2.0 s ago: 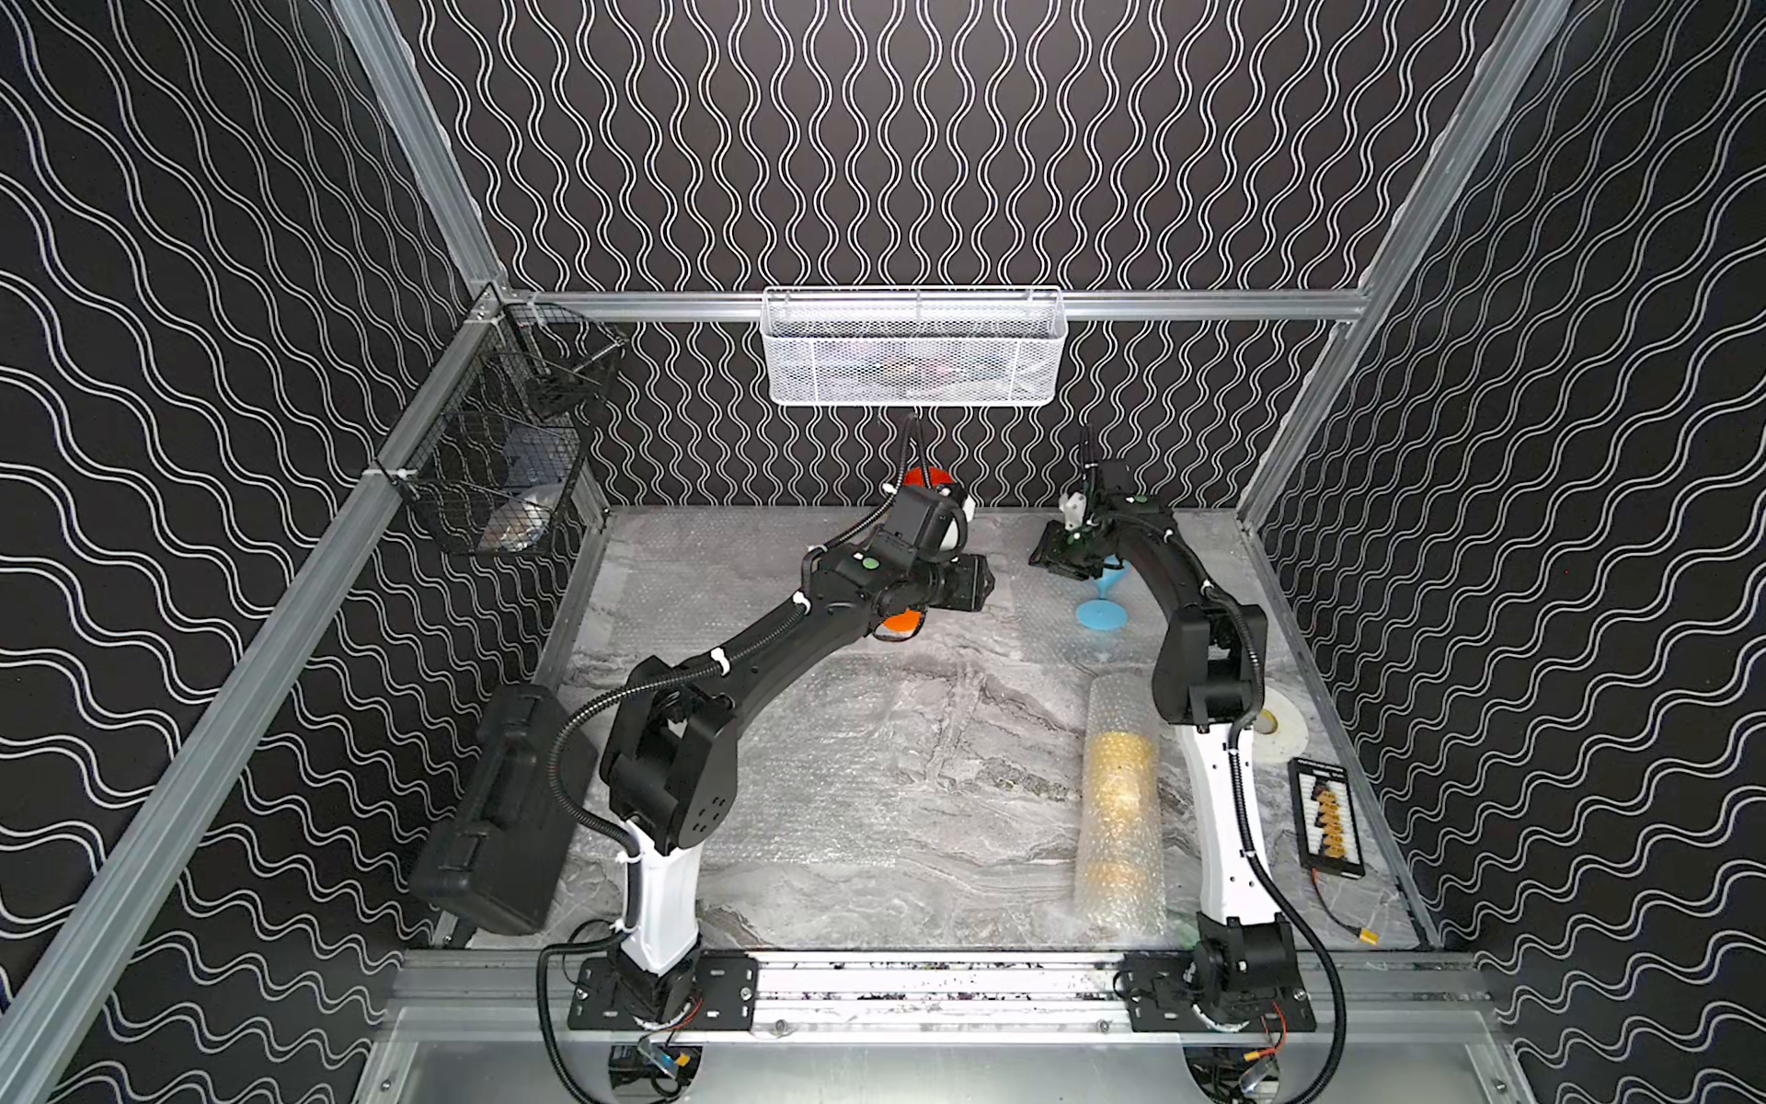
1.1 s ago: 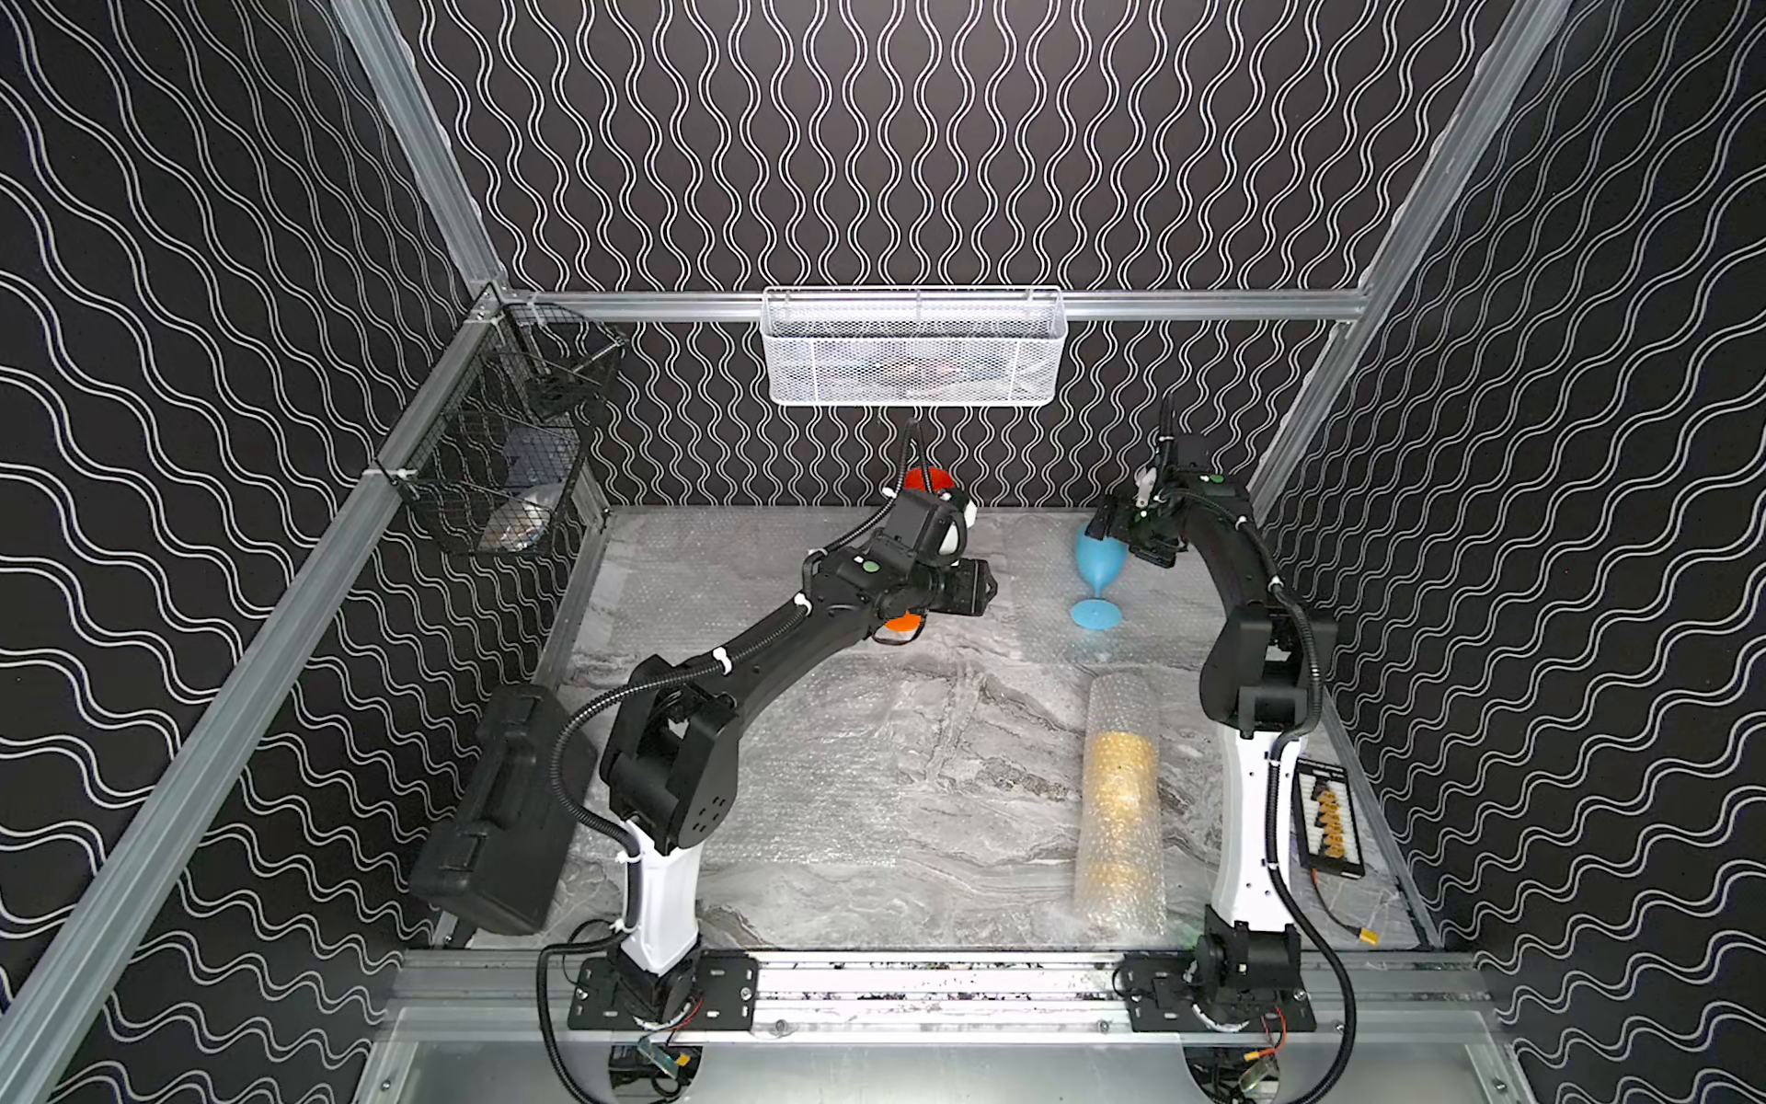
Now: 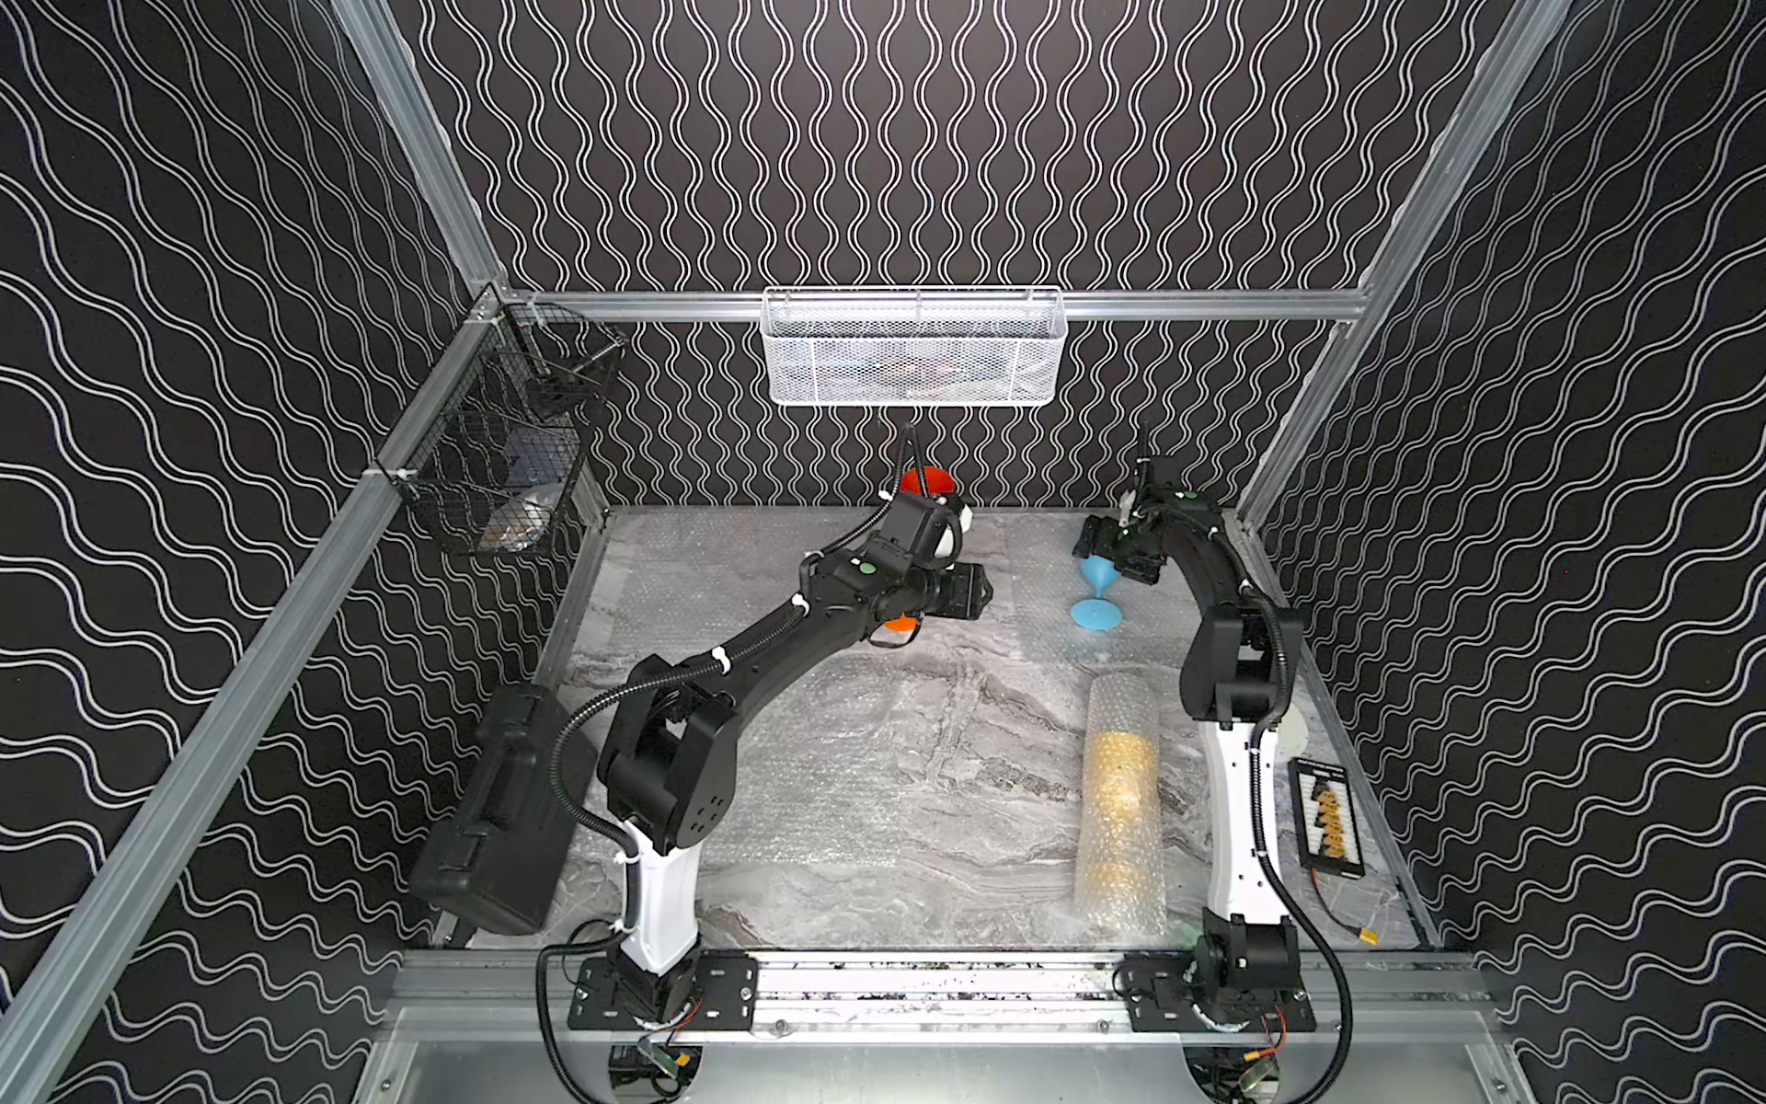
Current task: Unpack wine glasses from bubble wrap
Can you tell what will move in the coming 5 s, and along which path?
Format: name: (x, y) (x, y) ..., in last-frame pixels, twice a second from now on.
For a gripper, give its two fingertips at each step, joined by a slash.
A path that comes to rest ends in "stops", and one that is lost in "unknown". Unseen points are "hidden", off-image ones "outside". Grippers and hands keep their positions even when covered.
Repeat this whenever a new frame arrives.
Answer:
blue wine glass: (1101, 571) (1104, 559) (1107, 546) (1096, 543) (1030, 587) (975, 650) (953, 656) (946, 653) (939, 651) stops
robot's left gripper: (962, 590)/(991, 593) (962, 590)/(992, 592) (962, 586)/(992, 589) (954, 567)/(986, 568) (915, 552)/(954, 546) (897, 570)/(931, 558) (899, 602)/(929, 590) (893, 620)/(921, 611) (898, 626)/(914, 621) (897, 625)/(899, 625) (895, 624)/(896, 624)
robot's right gripper: (1075, 552)/(1121, 571) (1078, 551)/(1117, 567) (1081, 538)/(1117, 554) (1081, 510)/(1116, 526) (994, 578)/(1031, 575) (942, 639)/(982, 610) (916, 653)/(958, 619) (909, 648)/(952, 612) (902, 650)/(945, 613) stops

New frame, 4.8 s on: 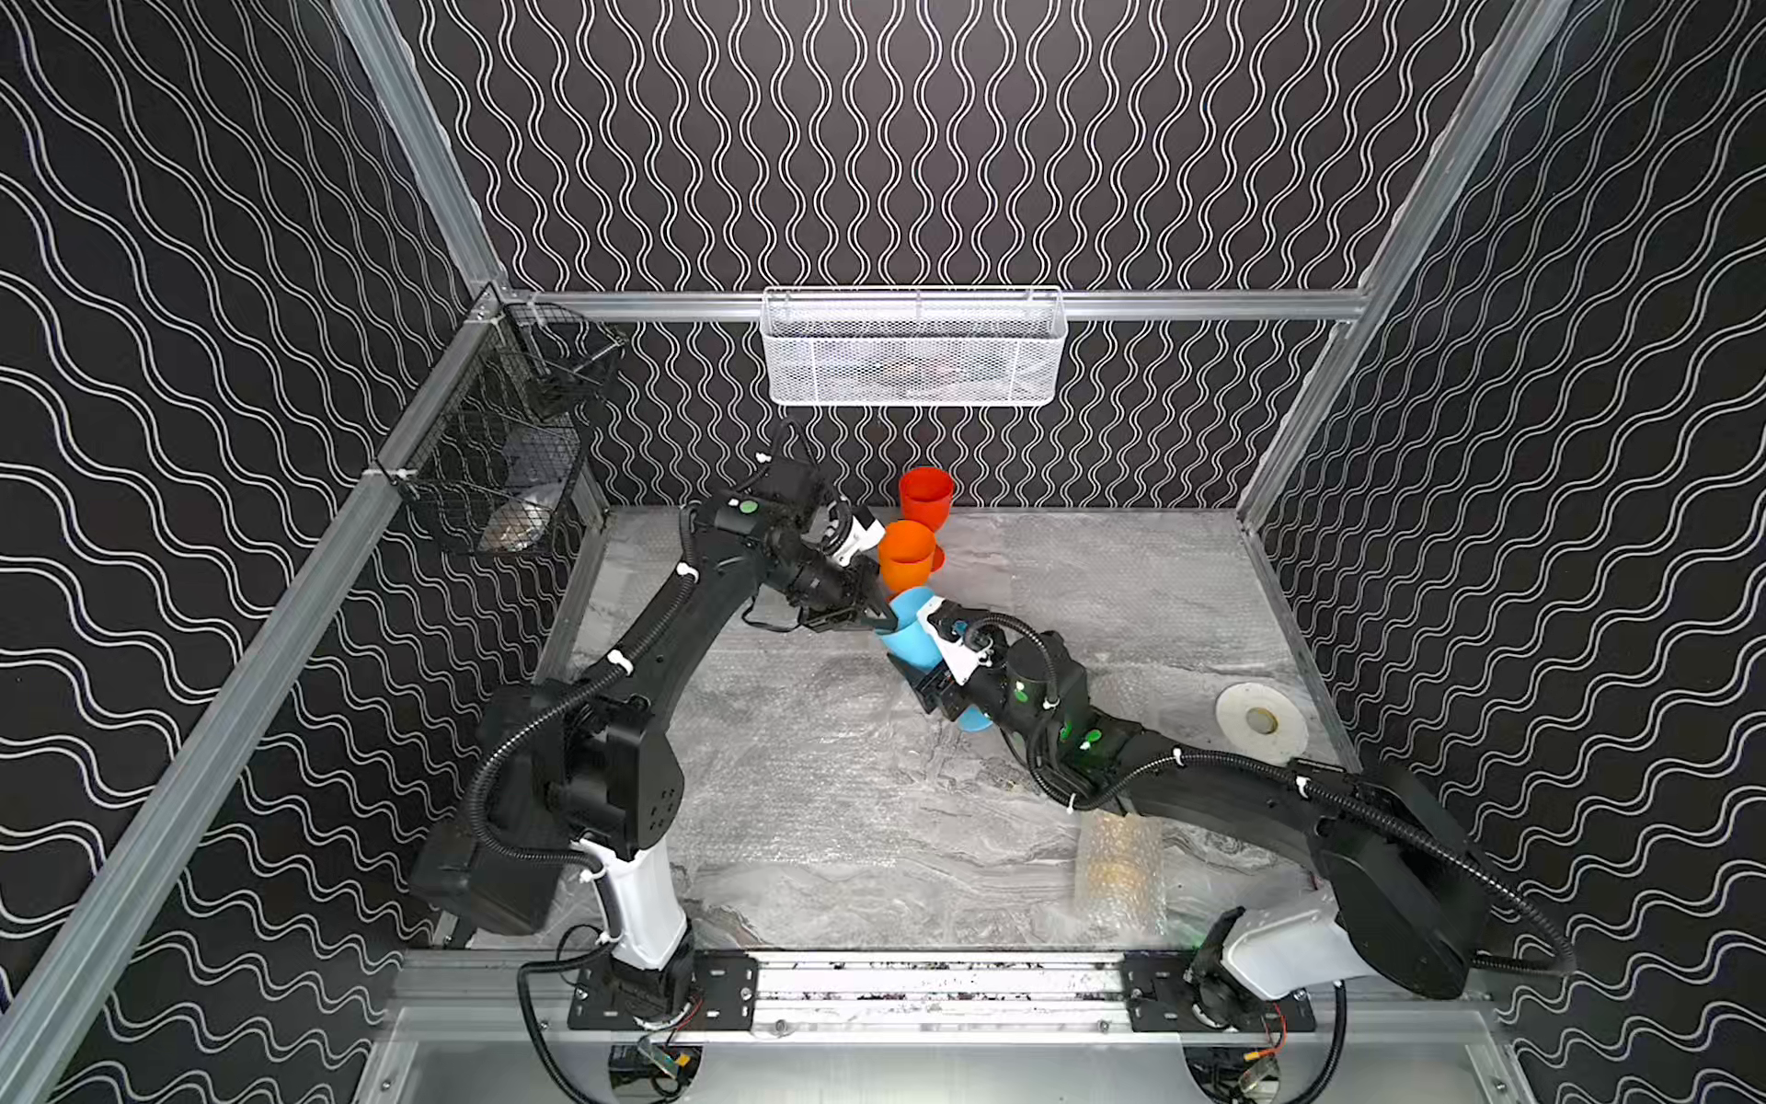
blue wine glass: (933, 651) (929, 640) (947, 605) (970, 580) (974, 575) (969, 571) (964, 567) stops
robot's left gripper: (896, 625)/(897, 624) (890, 617)/(892, 616) (884, 572)/(886, 572) (943, 551)/(946, 551) (955, 545)/(956, 545) (948, 540)/(950, 540) (941, 548)/(943, 549) (933, 540)/(956, 550) (933, 528)/(958, 537) (927, 567)/(953, 575) (939, 656)/(962, 661)
robot's right gripper: (895, 651)/(939, 609) (891, 655)/(945, 607) (920, 690)/(972, 645) (1006, 642)/(1064, 629) (1001, 647)/(1057, 638) (1000, 650)/(1055, 642) (999, 654)/(1054, 645) (999, 655)/(1053, 646) (997, 657)/(1051, 649) (1013, 641)/(1070, 643) (1047, 705)/(1108, 724)

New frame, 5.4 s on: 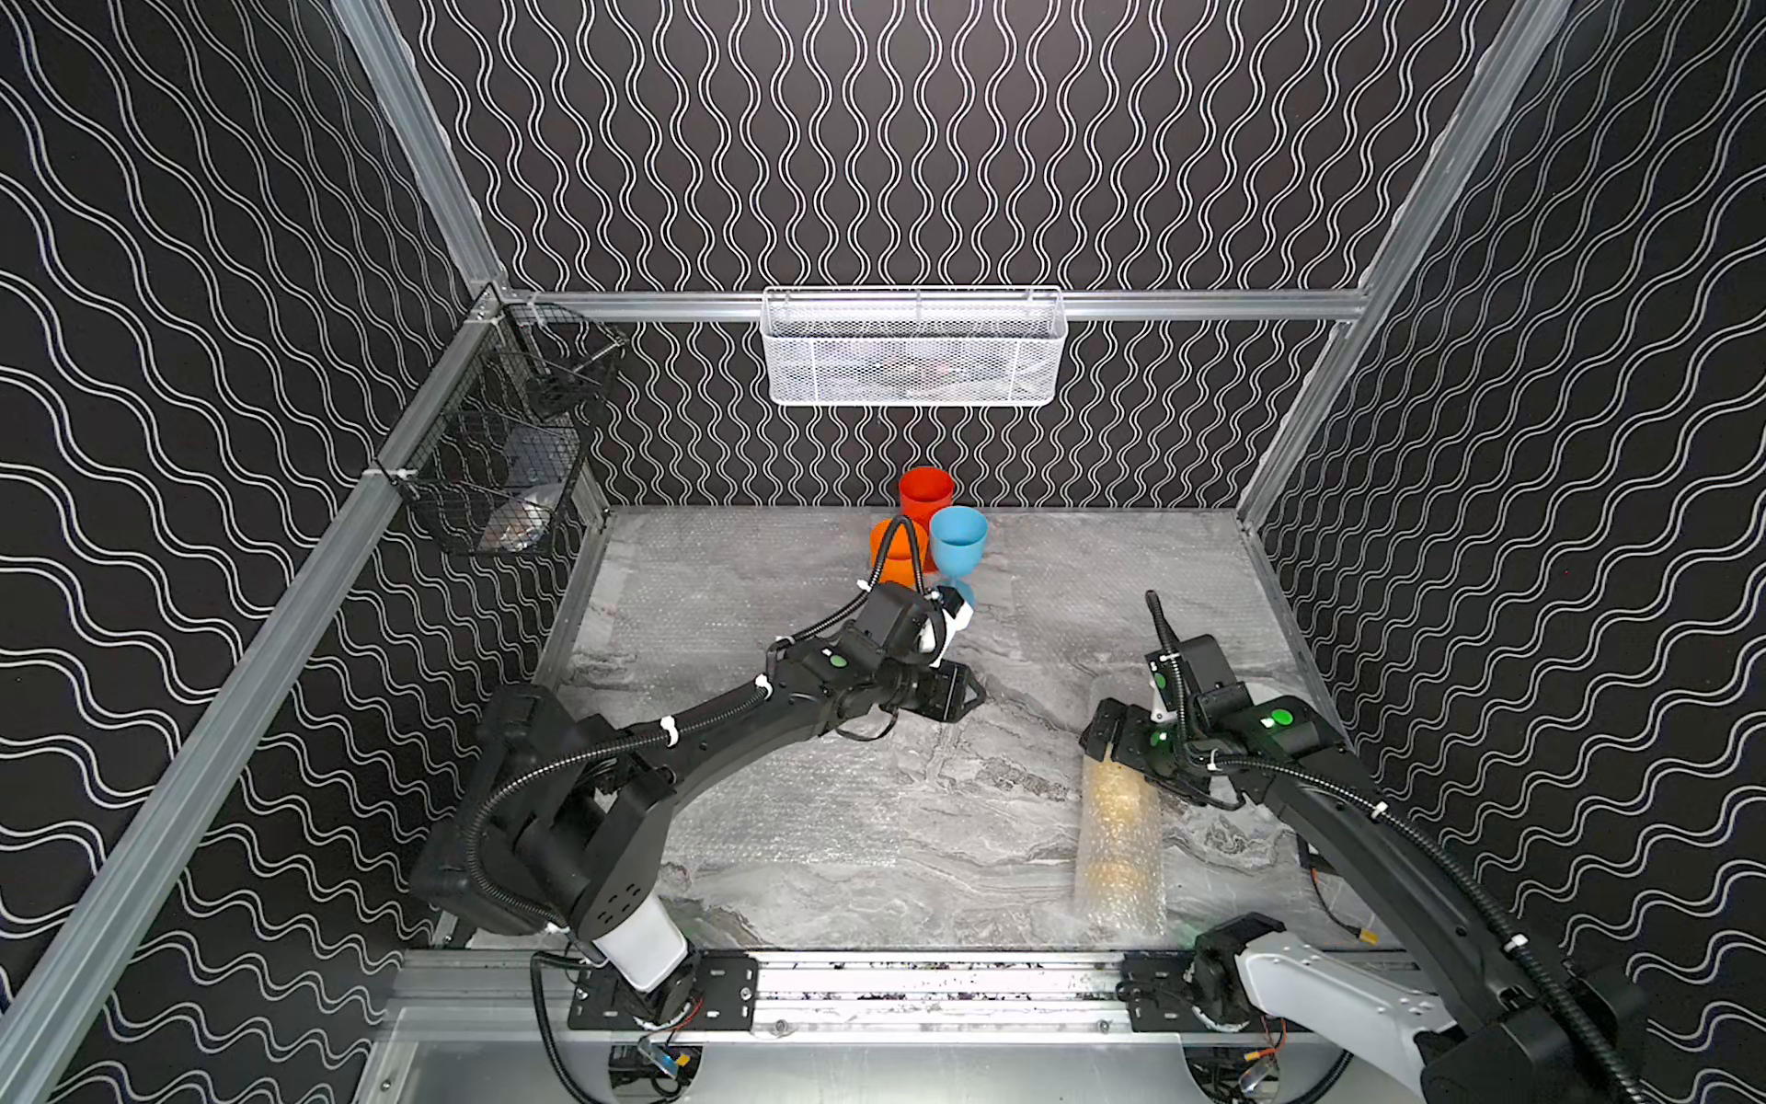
yellow wine glass: (1118, 803) (1112, 803) (1094, 799) (1110, 802) (1091, 801) (1058, 787) (1051, 775) (1066, 773) (1057, 775) stops
bubble wrap sheet: (1118, 800) (1115, 800) (1096, 798) (1113, 800) (1093, 800) (1065, 792) (1057, 778) (1072, 776) (1066, 776) stops
robot's left gripper: (963, 692)/(985, 699) (971, 710)/(992, 717) (968, 736)/(990, 743) (1032, 772)/(1055, 784) (1042, 782)/(1069, 796) (1004, 779)/(1037, 793) (979, 768)/(1012, 779) (981, 771)/(1014, 782) (1006, 758)/(1039, 773) (1020, 782)/(1057, 802) (1028, 791)/(1047, 801)
robot's right gripper: (1085, 740)/(1153, 772) (1062, 756)/(1127, 786) (1005, 712)/(1063, 738) (1110, 724)/(1166, 771) (1084, 742)/(1128, 790) (1037, 727)/(1081, 770) (1077, 721)/(1122, 762) (1078, 755)/(1116, 786) (1052, 741)/(1086, 770) (1036, 731)/(1066, 762) (1037, 730)/(1068, 761)

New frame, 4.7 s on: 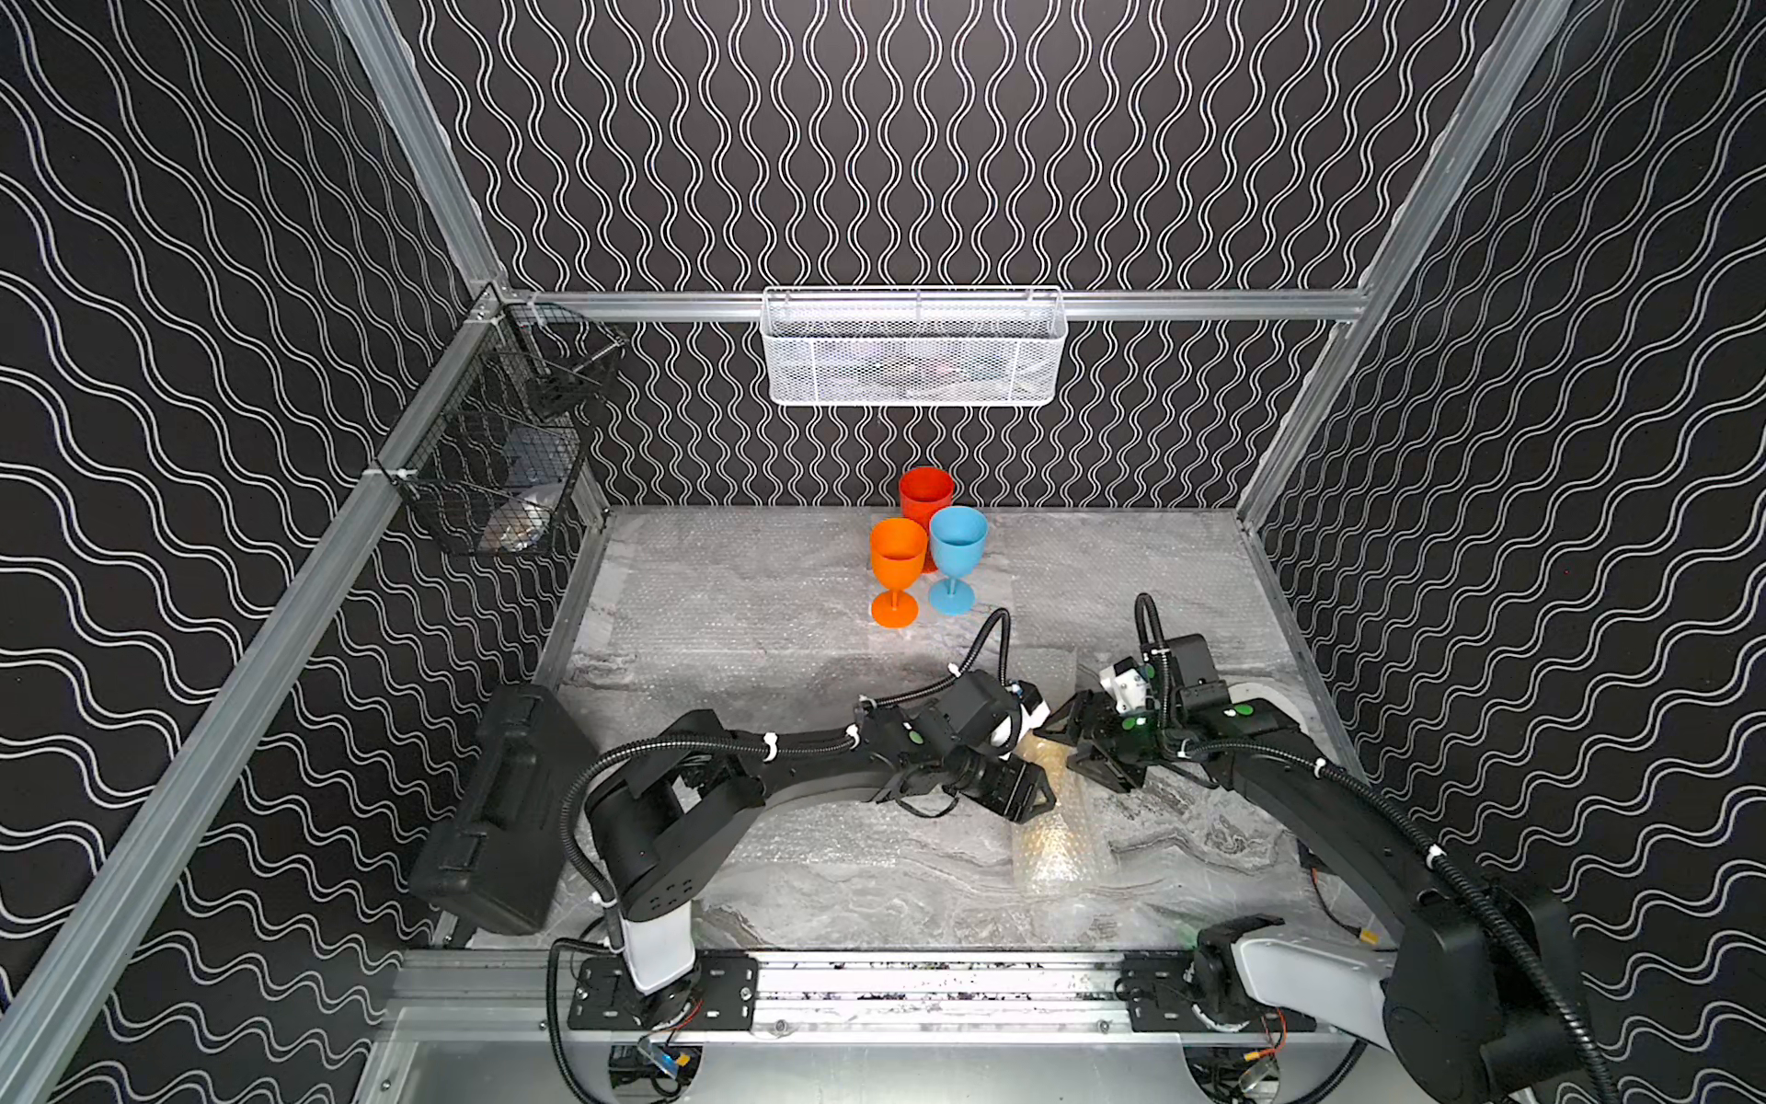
yellow wine glass: (1051, 784) (1049, 787) (1047, 785) (1044, 782) (1043, 781) (1043, 781) (1039, 775) (1026, 762) (1018, 752) stops
bubble wrap sheet: (1057, 776) (1054, 778) (1052, 778) (1048, 778) (1046, 778) (1046, 778) (1042, 773) (1028, 762) (1018, 755) stops
robot's left gripper: (1021, 789)/(1053, 806) (1028, 793)/(1042, 800) (1028, 793)/(1042, 799) (1029, 790)/(1043, 797) (1030, 790)/(1043, 796) (1032, 789)/(1043, 794) (1024, 776)/(1054, 792) (1016, 755)/(1050, 770) (1004, 740)/(1043, 758) (1015, 723)/(1054, 744) (1032, 734)/(1040, 739)
robot's right gripper: (1036, 731)/(1066, 763) (1045, 717)/(1078, 745) (1065, 748)/(1096, 761) stops

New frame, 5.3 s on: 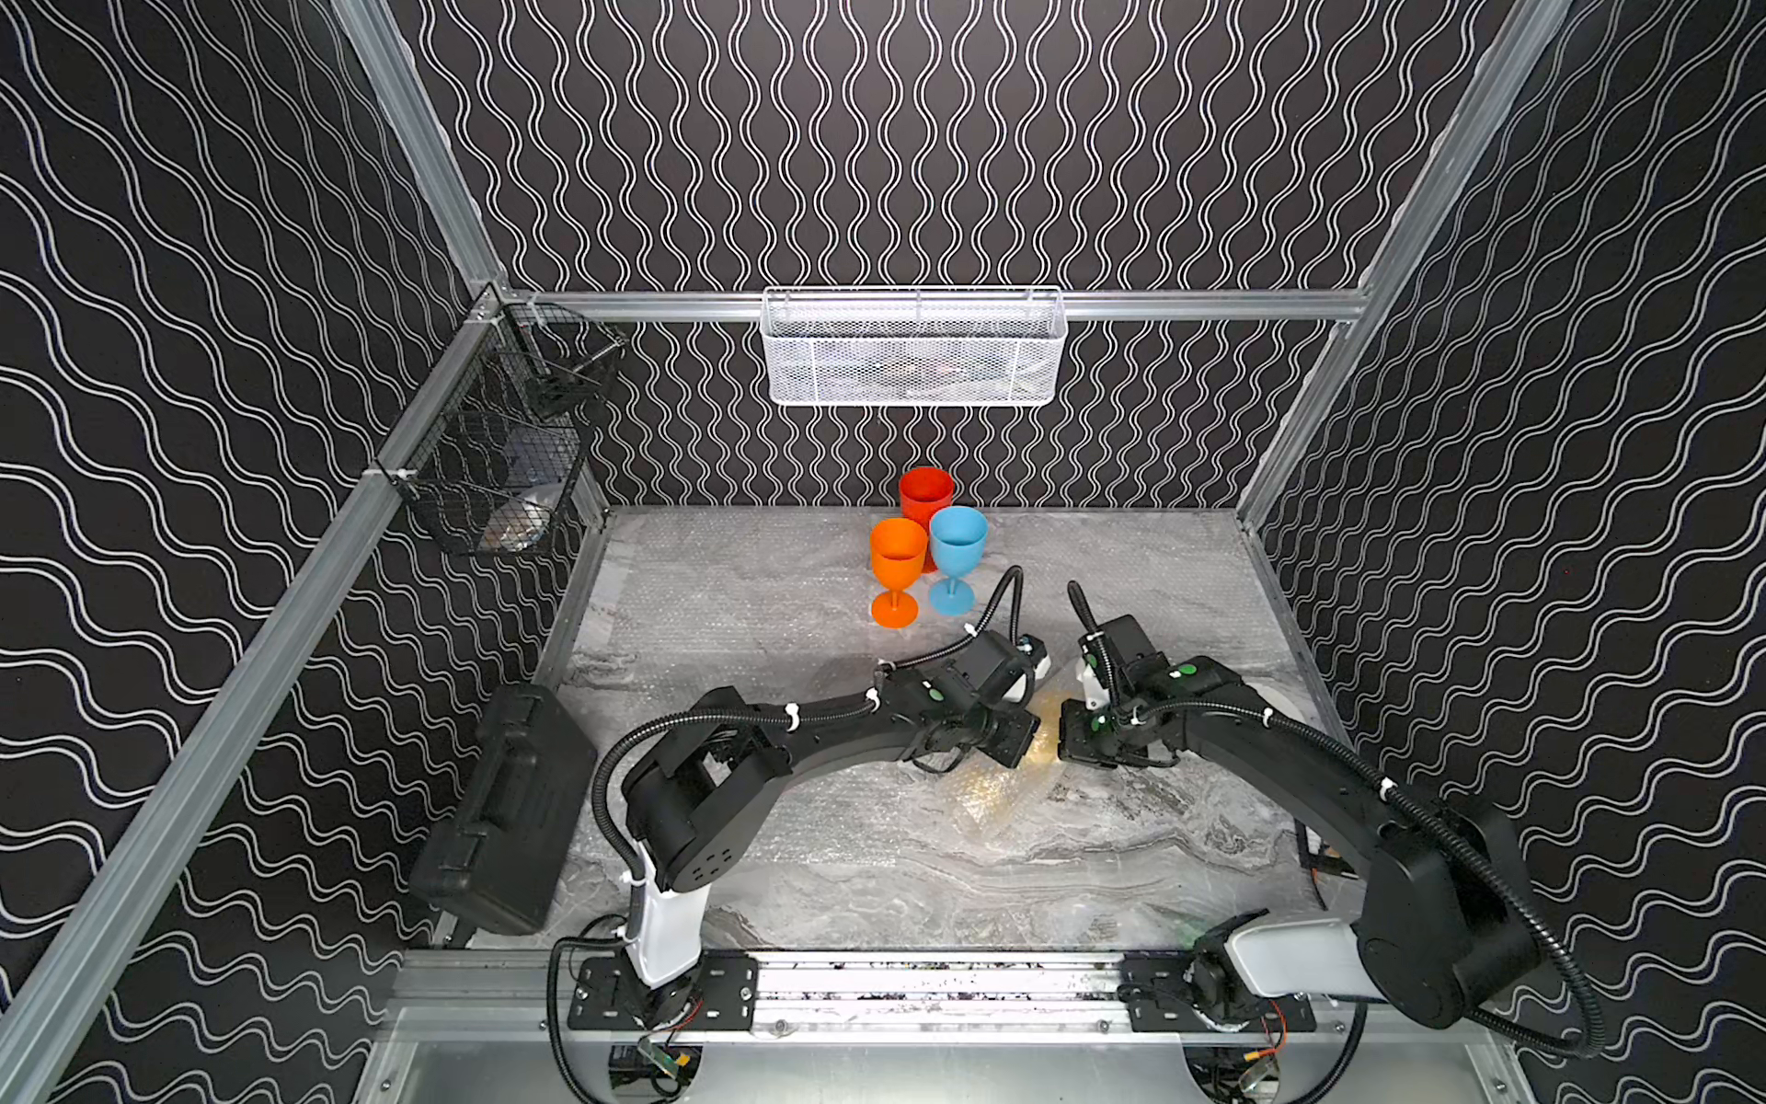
yellow wine glass: (1015, 745) (1007, 737) (999, 735) (998, 734) (996, 734) (993, 734) (990, 733) (988, 732) (1004, 734) (1041, 745) (1066, 755)
bubble wrap sheet: (1015, 748) (1007, 742) (999, 740) (998, 740) (997, 740) (996, 740) (996, 740) (996, 740) (1024, 742) (1076, 751) (1105, 760)
robot's left gripper: (1024, 733)/(1026, 734) (1007, 722)/(1009, 723) (999, 719)/(1001, 720) (1002, 724)/(1003, 725) (1003, 722)/(1004, 723) (1004, 722)/(1006, 723) (995, 724)/(996, 724) (981, 716)/(982, 716) (985, 721)/(986, 722) (1013, 748)/(1014, 748) (1037, 759)/(1038, 760)
robot's right gripper: (1067, 753)/(1069, 754) (1062, 748)/(1063, 749) (1061, 748)/(1063, 748) (1040, 727)/(1056, 730) (1029, 730)/(1050, 734) (1038, 730)/(1039, 730) (1043, 731)/(1044, 731) (1054, 734)/(1055, 734) (1078, 721)/(1080, 721) (1122, 712)/(1124, 713) (1149, 710)/(1150, 711)

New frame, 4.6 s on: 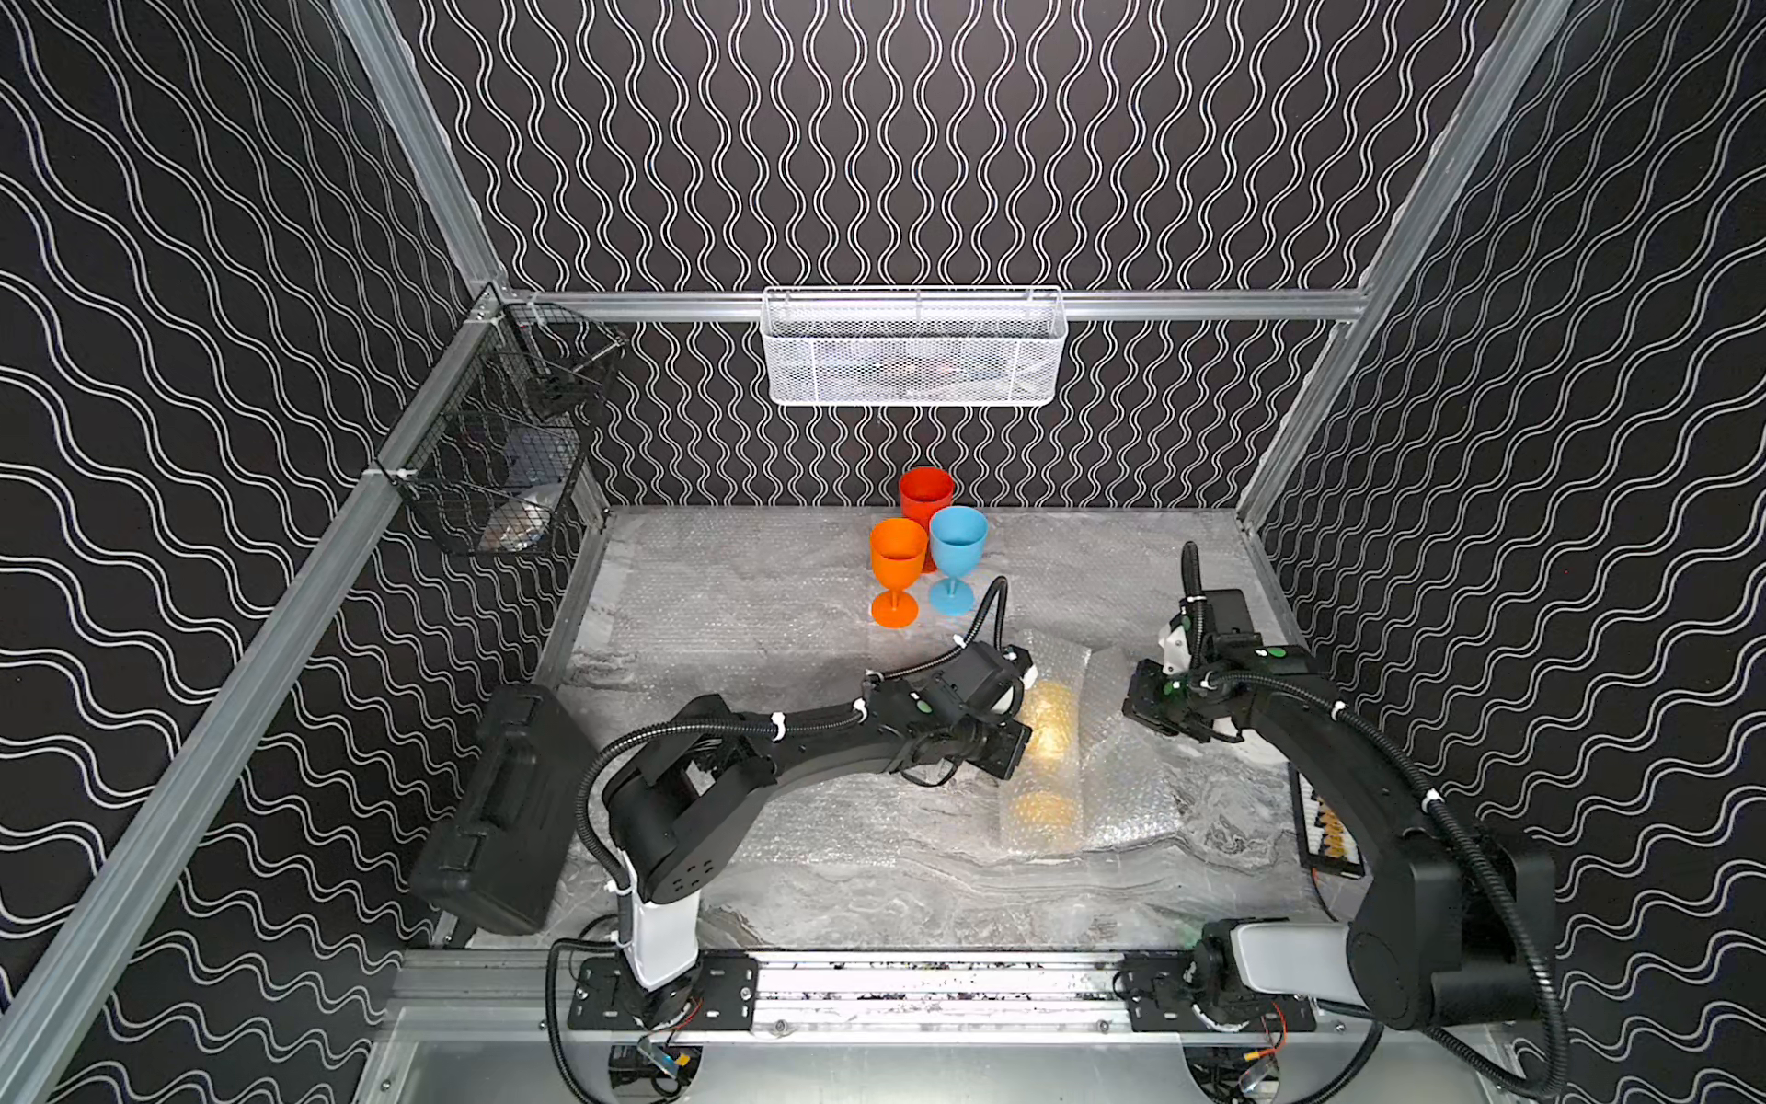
yellow wine glass: (1049, 748) (1070, 757) (1091, 765) stops
bubble wrap sheet: (1087, 753) (1110, 762) (1132, 770) (1151, 774) (1167, 778) (1168, 779) (1170, 781) (1170, 781) (1167, 781) (1148, 781) (1134, 781)
robot's left gripper: (1020, 751)/(1021, 751) (1041, 762)/(1043, 762) (1062, 776)/(1063, 777) (1071, 781)/(1073, 782) (1053, 767)/(1074, 779) (1062, 758)/(1087, 773) (1064, 764)/(1091, 778) (1060, 767)/(1086, 781) (1049, 763)/(1076, 776) (989, 730)/(1016, 737) (960, 716)/(988, 721)
robot's right gripper: (1128, 712)/(1130, 712) (1154, 709)/(1155, 710) (1171, 721)/(1173, 722) (1201, 719)/(1202, 720) (1208, 721)/(1209, 722) (1200, 706)/(1221, 725) (1159, 712)/(1187, 738) (1129, 732)/(1151, 754) (1118, 731)/(1125, 737) (1052, 725)/(1072, 738) (1016, 702)/(1056, 724)

